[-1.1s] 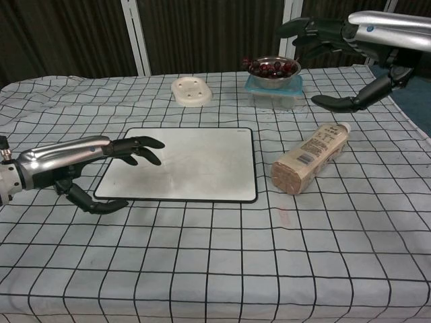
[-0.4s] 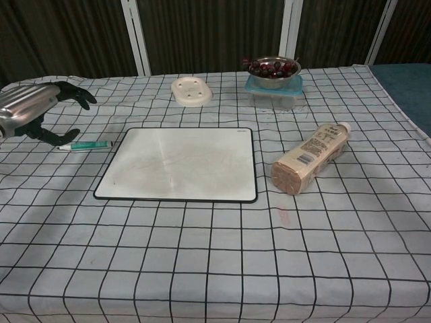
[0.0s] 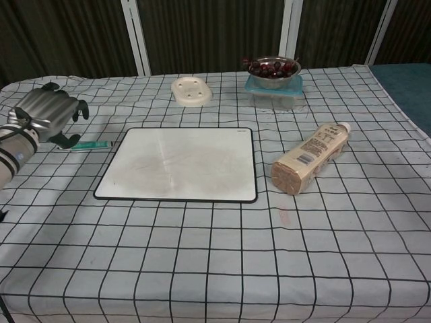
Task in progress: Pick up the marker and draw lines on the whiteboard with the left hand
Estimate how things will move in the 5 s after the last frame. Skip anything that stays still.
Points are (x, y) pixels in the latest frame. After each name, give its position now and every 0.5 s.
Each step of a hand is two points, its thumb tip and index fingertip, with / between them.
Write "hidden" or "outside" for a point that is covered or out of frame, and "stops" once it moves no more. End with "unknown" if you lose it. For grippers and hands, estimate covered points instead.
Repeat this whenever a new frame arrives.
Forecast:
green and white marker: (86, 145) (86, 145) (86, 145) (87, 147) (88, 146) (104, 133) (157, 131) (175, 146) (172, 153) (159, 153) (168, 153)
left robot hand: (79, 136)/(86, 118) (88, 149)/(92, 134) (84, 153)/(89, 141) (87, 153)/(88, 145) (90, 150)/(90, 142) (106, 139)/(106, 128) (160, 138)/(159, 127) (177, 153)/(177, 141) (174, 160)/(174, 149) (161, 159)/(161, 149) (169, 159)/(169, 148)

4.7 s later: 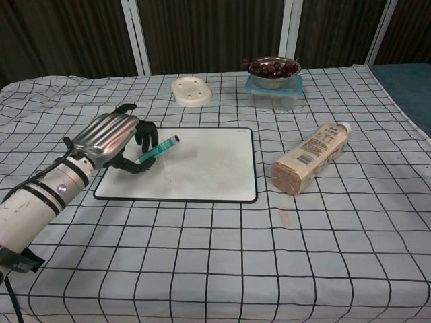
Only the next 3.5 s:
green and white marker: (153, 153) (178, 153) (179, 159) (164, 160) (143, 139) (78, 141) (46, 151) (51, 151)
left robot hand: (155, 159)/(155, 148) (179, 159)/(179, 148) (181, 166)/(181, 155) (166, 167)/(166, 155) (144, 146)/(144, 135) (78, 148)/(79, 137) (38, 156)/(47, 135) outside

